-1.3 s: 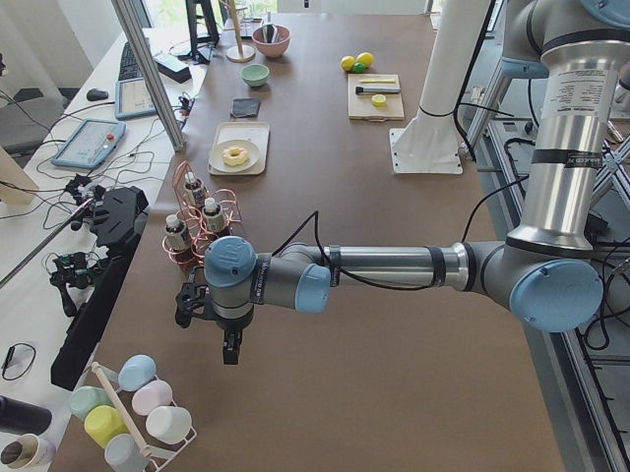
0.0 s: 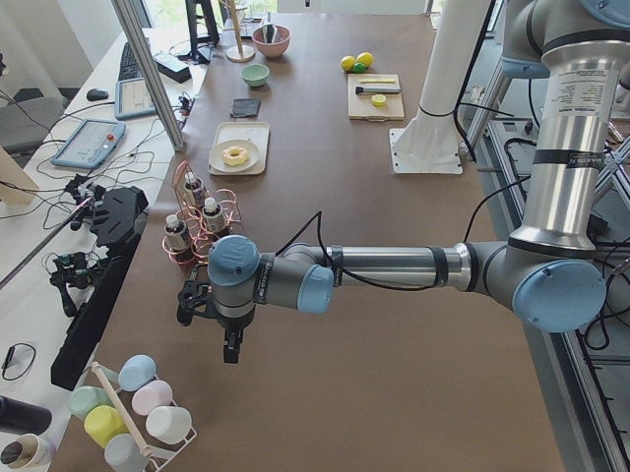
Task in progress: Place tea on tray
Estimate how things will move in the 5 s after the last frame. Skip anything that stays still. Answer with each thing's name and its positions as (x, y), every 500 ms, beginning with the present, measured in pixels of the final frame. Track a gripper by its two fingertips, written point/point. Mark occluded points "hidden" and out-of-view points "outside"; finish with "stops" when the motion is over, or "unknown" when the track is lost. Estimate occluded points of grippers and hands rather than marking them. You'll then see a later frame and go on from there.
robot's left gripper: (234, 355)/(239, 318) (233, 356)/(239, 318) (233, 356)/(239, 319) (234, 356)/(240, 319) (233, 353)/(239, 316) (233, 353)/(239, 316) (227, 330)/(236, 294) (231, 258)/(247, 229) (242, 221)/(260, 196) (236, 198)/(252, 176) (228, 206)/(241, 184)

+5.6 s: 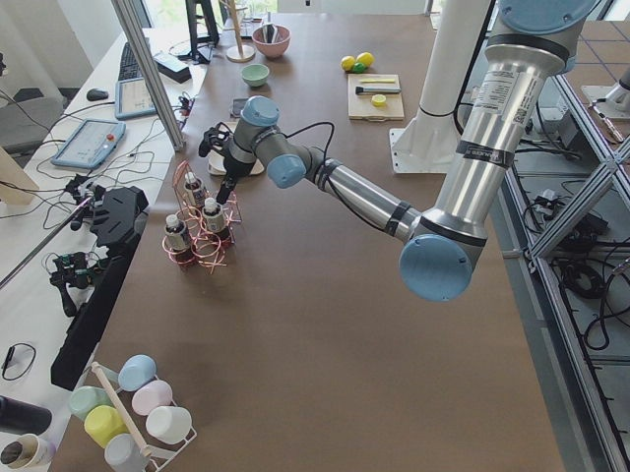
tea bottle with white cap: (216, 221) (216, 221) (216, 221) (215, 221) (214, 221) (212, 211) (210, 190) (228, 169) (262, 148) (284, 136) (298, 128)
robot's left gripper: (218, 202)/(229, 181) (210, 208)/(220, 187) (206, 211)/(216, 191) (206, 213)/(215, 196) (207, 210)/(212, 201) (198, 203)/(203, 195) (190, 172)/(194, 164) (208, 142)/(212, 135) (252, 125)/(255, 118) (279, 107)/(280, 100) (300, 100)/(300, 94)

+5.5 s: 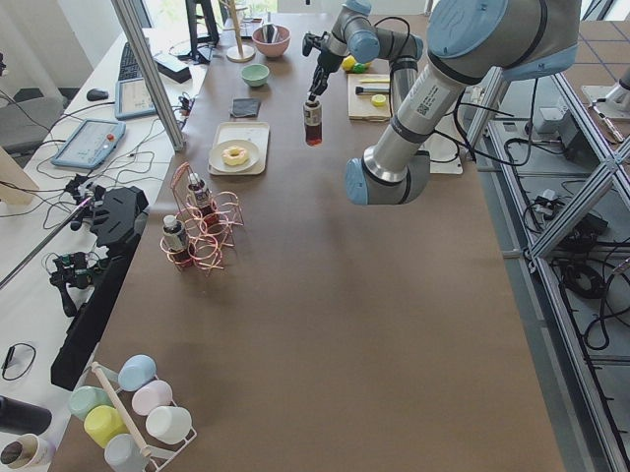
robot's left gripper: (311, 102)/(311, 97) (311, 109)/(311, 104) (310, 112)/(310, 107) (309, 115)/(310, 107) (307, 113)/(310, 99) (291, 112)/(293, 97) (268, 129)/(269, 112) (252, 170)/(253, 152) (219, 233)/(229, 213) (201, 290)/(215, 262) (209, 327)/(225, 294)
robot's right gripper: (306, 5)/outside (306, 5)/outside (305, 4)/outside (304, 4)/outside (304, 4)/outside (303, 3)/outside (303, 3)/outside (303, 3)/outside (303, 5)/outside (297, 6)/outside (287, 33)/(289, 27)

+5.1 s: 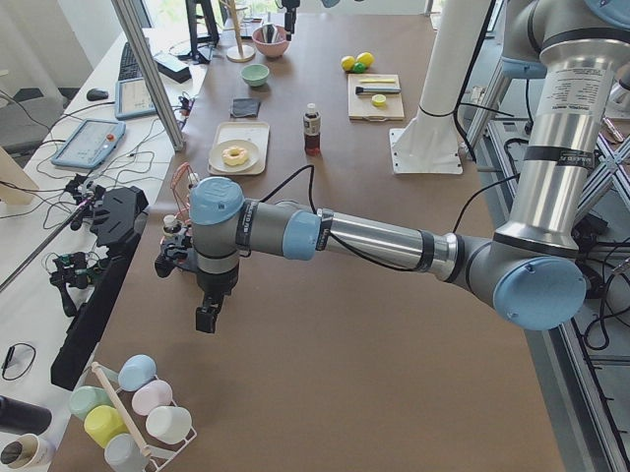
tea bottle with white cap: (312, 131) (312, 131) (312, 131) (312, 131) (312, 131) (312, 131) (312, 131) (312, 130) (311, 129) (301, 125) (277, 115)
robot's left gripper: (210, 329)/(226, 295) (212, 334)/(227, 299) (213, 334)/(228, 299) (215, 336)/(229, 301) (215, 337)/(229, 302) (213, 342)/(228, 306) (209, 350)/(224, 314) stops
robot's right gripper: (287, 40)/(290, 33) (294, 65)/(296, 58) (308, 81)/(310, 71) (316, 97)/(317, 85) (314, 104)/(314, 91) (310, 111)/(309, 98) (310, 113)/(309, 102) (310, 114)/(310, 104) (311, 114)/(311, 108) (308, 106)/(308, 101) (286, 84)/(287, 79)

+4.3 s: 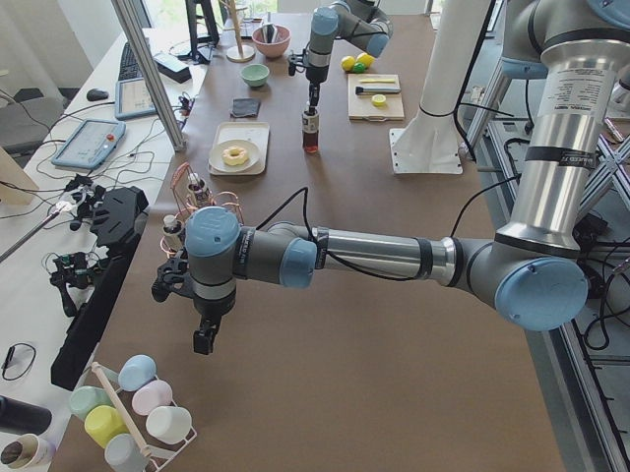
tea bottle with white cap: (310, 129) (287, 119) (263, 110) (241, 101) (238, 107) (239, 111) stops
robot's left gripper: (208, 349)/(223, 313) (209, 349)/(224, 313) (207, 347)/(222, 311) (201, 341)/(217, 305) (197, 338)/(214, 303) (198, 339)/(214, 304) (199, 341)/(215, 306) (199, 341)/(215, 306) (199, 342)/(216, 306) (202, 343)/(218, 307) (205, 347)/(220, 311)
robot's right gripper: (310, 111)/(310, 106) (298, 94)/(298, 89) (268, 75)/(268, 70) (238, 81)/(239, 76) (235, 92)/(236, 87) (238, 97)/(239, 92) (237, 97)/(239, 87) (235, 89)/(238, 76) (257, 59)/(259, 46) (280, 32)/(280, 18) (299, 8)/outside

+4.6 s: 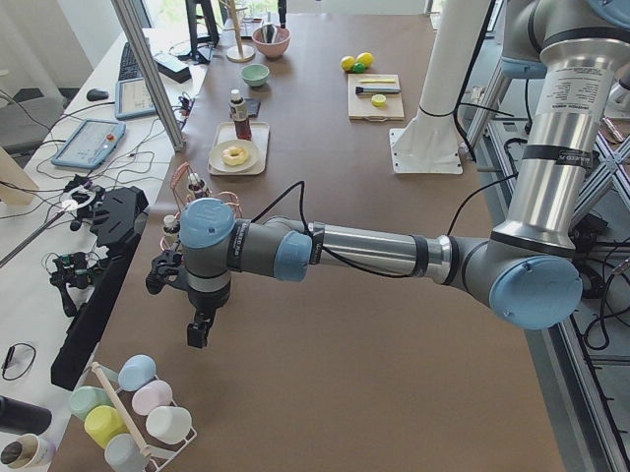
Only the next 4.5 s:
robot's left gripper: (202, 343)/(218, 307) (206, 348)/(221, 312) (224, 351)/(235, 314) (237, 341)/(244, 304) (253, 340)/(259, 304) stops
robot's right gripper: (282, 29)/(282, 15) (301, 6)/outside (308, 6)/outside (311, 6)/outside stops

